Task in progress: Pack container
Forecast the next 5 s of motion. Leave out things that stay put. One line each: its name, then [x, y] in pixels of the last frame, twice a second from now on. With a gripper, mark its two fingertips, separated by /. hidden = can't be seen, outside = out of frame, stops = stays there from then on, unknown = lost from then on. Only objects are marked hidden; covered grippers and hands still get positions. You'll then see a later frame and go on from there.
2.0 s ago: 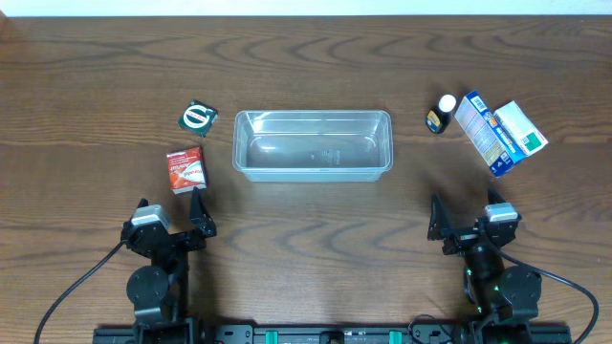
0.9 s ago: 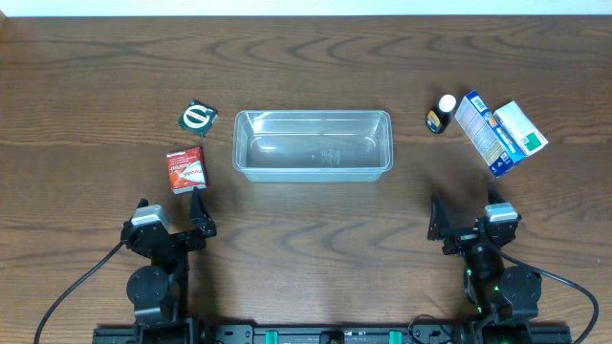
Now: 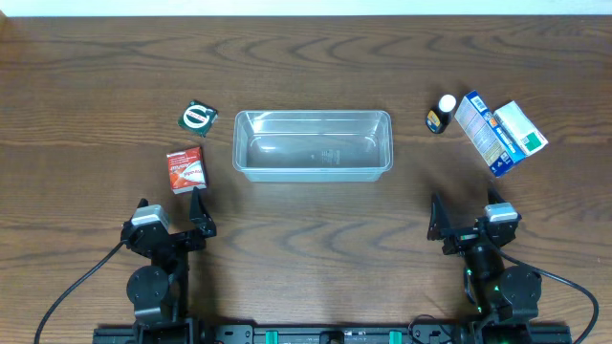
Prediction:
robot's right gripper: [438, 195]/[488, 189] [438, 195]/[488, 189] [438, 195]/[488, 189] [438, 195]/[488, 189] [438, 195]/[488, 189] [438, 195]/[488, 189] [437, 195]/[486, 189] [469, 154]/[523, 157] [471, 120]/[522, 111] [485, 120]/[533, 110] [488, 130]/[512, 125]

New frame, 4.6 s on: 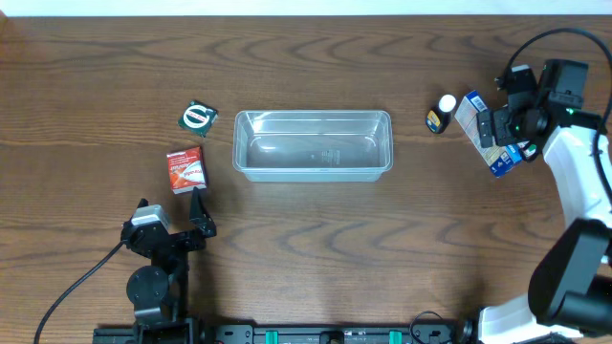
blue KoolFever box: [489, 134] [499, 133] [510, 133] [474, 82] [400, 36] [336, 98] [330, 119] [327, 135] [333, 139] [338, 142] [339, 147]
robot's right gripper: [482, 125]/[529, 115] [491, 129]/[510, 125] [513, 130]/[513, 130] [531, 68]/[531, 68] [384, 39]/[384, 39] [340, 100]/[340, 100] [334, 123]/[334, 123] [335, 133]/[335, 133] [341, 135]/[341, 135] [345, 151]/[347, 115] [340, 141]/[344, 98]

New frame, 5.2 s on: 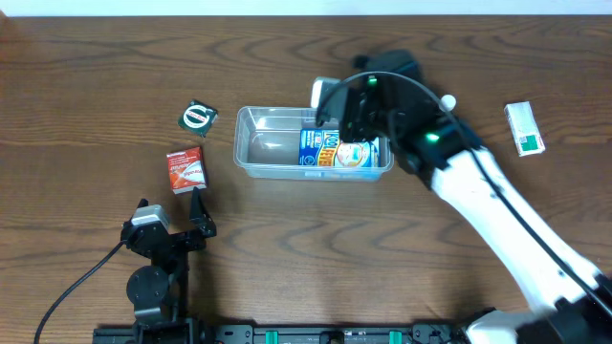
white and green box: [525, 128] hidden hidden [525, 128] [525, 128] [524, 129] [523, 129] hidden hidden hidden [344, 148]
robot's right gripper: [343, 111]/[356, 59] [452, 62]/[504, 33] [512, 88]/[560, 88] [508, 112]/[551, 116] [507, 126]/[545, 129] [512, 128]/[541, 130] [514, 132]/[535, 132] [518, 132]/[533, 132] [487, 54]/[508, 46] [363, 95]/[377, 78] [338, 133]/[348, 113]

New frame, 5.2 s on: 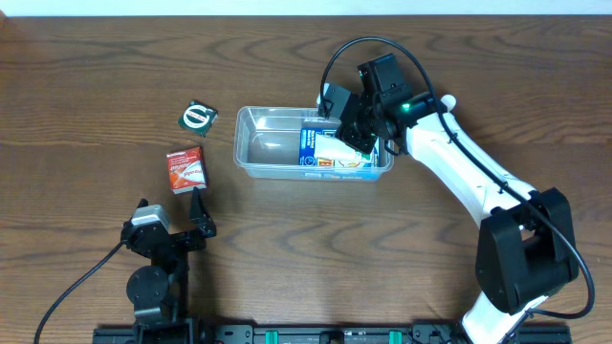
dark bottle with white cap: [440, 115] hidden [440, 115] [440, 115] [440, 115] [434, 106] [395, 71] [332, 82] [306, 98] [298, 115] [294, 133]
robot's right gripper: [337, 135]/[346, 117] [344, 92]/[368, 62] [434, 78]/[472, 64] [428, 107]/[454, 98] [439, 108]/[450, 105] [440, 105]/[449, 102] [395, 63]/[405, 57] [323, 80]/[333, 73] [307, 90]/[318, 86] [293, 116]/[303, 113] [293, 127]/[302, 125]

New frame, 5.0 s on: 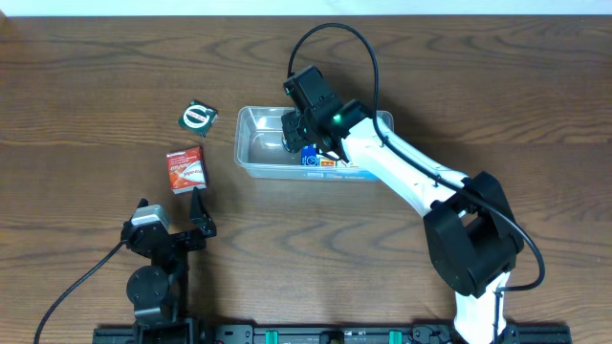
robot's left gripper: [147, 191]/[198, 185] [147, 191]/[198, 185] [147, 191]/[198, 185] [147, 191]/[198, 185] [147, 191]/[198, 185] [147, 191]/[198, 185] [145, 190]/[195, 183] [149, 148]/[197, 139] [175, 157]/[215, 149] [168, 151]/[210, 143] [170, 148]/[212, 150]
robot's right gripper: [293, 127]/[302, 125] [293, 127]/[306, 124] [290, 126]/[308, 122] [276, 128]/[301, 122] [301, 63]/[352, 56] [480, 37]/[528, 54] [496, 49]/[541, 69] stops

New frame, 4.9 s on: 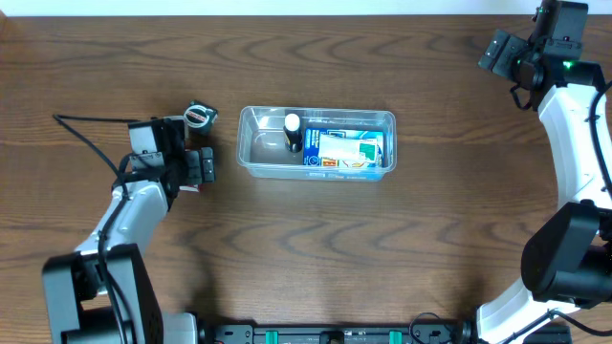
red Panadol box: [186, 170] [191, 169] [195, 156] [226, 135] [247, 125] [254, 119] [269, 134] hidden [267, 146] stops
robot's left gripper: [168, 146]/[211, 146] [175, 153]/[212, 155] [172, 137]/[200, 134] [209, 109]/[237, 108] [243, 112]/[271, 113] [246, 104]/[275, 106] [264, 120]/[291, 122] [257, 117]/[292, 119] [252, 98]/[289, 101] [162, 92]/[211, 94] [149, 71]/[194, 82]

